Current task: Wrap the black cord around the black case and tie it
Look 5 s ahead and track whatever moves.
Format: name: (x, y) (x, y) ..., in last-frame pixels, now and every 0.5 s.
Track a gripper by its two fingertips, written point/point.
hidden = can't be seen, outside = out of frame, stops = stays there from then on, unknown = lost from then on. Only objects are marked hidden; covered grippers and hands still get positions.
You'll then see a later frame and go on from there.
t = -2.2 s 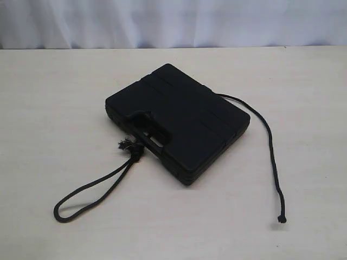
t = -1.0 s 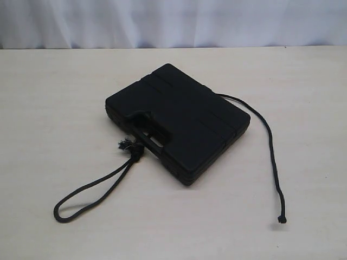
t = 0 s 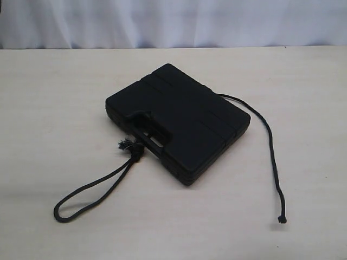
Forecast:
black plastic case: (177, 123) (177, 123) (177, 123) (177, 123) (178, 123) (175, 116) (171, 110) (169, 104) (169, 100) (169, 99) (170, 94)
robot's left gripper: outside (95, 131)/(95, 131) (136, 131)/(130, 147) (156, 135)/(144, 154) (162, 144)/(153, 158) (162, 132)/(156, 142) (155, 117)/(148, 128) (157, 103)/(150, 115) (154, 95)/(148, 107) (154, 94)/(149, 106) (157, 84)/(153, 97)
robot's right gripper: outside outside outside outside outside outside (265, 65)/(268, 62) (207, 139)/(225, 91) (196, 150)/(209, 104) (184, 134)/(195, 98) (182, 129)/(196, 99)

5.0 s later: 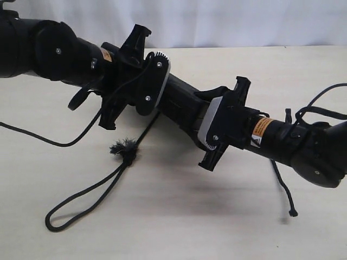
black plastic case: (170, 94) (171, 90) (172, 85) (172, 83) (172, 83) (171, 83) (173, 81) (175, 79) stops
black cord with loop: (166, 162) (166, 162) (165, 162) (165, 162) (156, 149) (148, 136) (147, 136) (147, 140) (145, 142) (143, 144) (142, 146)
robot's left gripper: (157, 84)/(153, 97) (155, 45)/(151, 81) (85, 116)/(79, 132) (126, 136)/(133, 151) (122, 157)/(123, 161) (74, 142)/(71, 145) (69, 154)/(64, 155) (70, 161)/(66, 163) (82, 164)/(78, 168) (95, 167)/(92, 172) (103, 166)/(100, 173)
robot's right gripper: (182, 129)/(196, 99) (184, 120)/(203, 93) (190, 119)/(209, 94) (190, 120)/(209, 94) (190, 120)/(209, 94) (190, 119)/(209, 94) (196, 112)/(217, 89) (198, 111)/(220, 89) stops

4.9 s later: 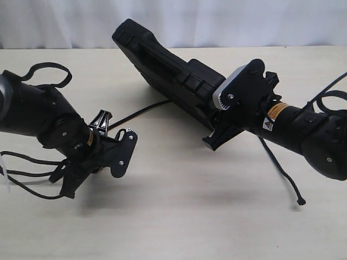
black cord with loop: (142, 145) (145, 151) (147, 157) (147, 157) (144, 151) (138, 138) (133, 127) (131, 124) stops
robot's left gripper: (103, 166)/(100, 173) (110, 164)/(106, 174) (115, 144)/(117, 174) (92, 139)/(122, 148) (106, 164)/(113, 166) (97, 168)/(97, 168) (58, 134)/(58, 134) (63, 122)/(63, 122) (56, 118)/(56, 118) (54, 112)/(54, 112) (65, 97)/(65, 97)

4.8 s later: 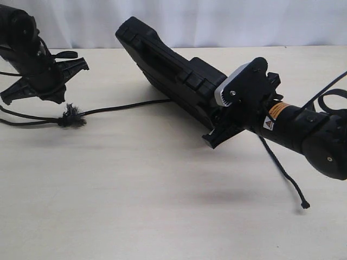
black plastic case: (178, 77) (178, 76) (178, 76) (178, 76) (178, 76) (179, 76) (180, 76) (180, 76) (181, 76) (182, 75) (187, 74)
black cord with loop: (130, 122) (130, 122) (130, 122) (130, 122) (130, 122) (130, 122) (130, 122) (136, 116) (140, 102) (149, 98) (158, 99)
robot's left gripper: (63, 101)/(63, 101) (69, 89)/(69, 89) (73, 114)/(73, 114) (60, 131)/(75, 117) (53, 118)/(70, 101) (61, 130)/(76, 113) (64, 131)/(77, 113) (66, 127)/(70, 124) (63, 96)/(69, 95) (63, 100)/(68, 103) (70, 91)/(73, 95)
robot's right gripper: (199, 111)/(221, 90) (199, 111)/(222, 91) (199, 111)/(222, 91) (199, 110)/(222, 91) (199, 111)/(222, 91) (199, 110)/(222, 91) (199, 110)/(223, 91) (199, 110)/(223, 91) (199, 110)/(223, 91) (199, 109)/(223, 91) (203, 103)/(228, 89)

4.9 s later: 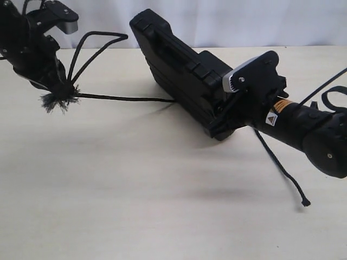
black cord with loop: (155, 97) (168, 104) (182, 110) (190, 111) (194, 109) (194, 107) (193, 105) (195, 99) (198, 94) (200, 91) (203, 90)
robot's left gripper: (66, 91)/(69, 94) (93, 104)/(94, 110) (113, 118)/(114, 123) (126, 100)/(128, 105) (115, 102)/(116, 108) (149, 97)/(149, 103) (129, 85)/(128, 92) (115, 63)/(115, 69) (142, 77)/(140, 83) (141, 55)/(141, 61) (156, 55)/(157, 61)

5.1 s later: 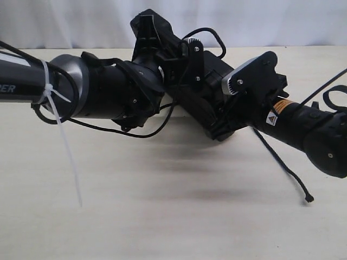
black plastic case: (187, 75) (183, 78) (184, 78) (184, 78) (181, 80) (162, 110) (155, 122) stops
black cord with loop: (204, 90) (202, 91) (202, 91) (202, 91) (202, 90) (206, 95) (209, 99) (211, 100) (211, 99) (214, 105) (214, 121)
robot's left gripper: (156, 55)/(157, 62) (147, 53)/(148, 59) (151, 55)/(152, 61) (150, 56)/(151, 62) (144, 60)/(146, 67) (93, 31)/(105, 58) (142, 61)/(159, 80) (172, 70)/(182, 91) (184, 78)/(188, 83) (187, 88)/(188, 89) (187, 110)/(187, 111)
robot's right gripper: (203, 105)/(228, 89) (209, 117)/(242, 96) (223, 61)/(260, 48) (193, 51)/(218, 32) (204, 34)/(206, 32) (208, 23)/(210, 22) (225, 28)/(227, 27) (231, 30)/(234, 28) (232, 30)/(236, 27) (272, 43)/(301, 33) (284, 123)/(299, 117)

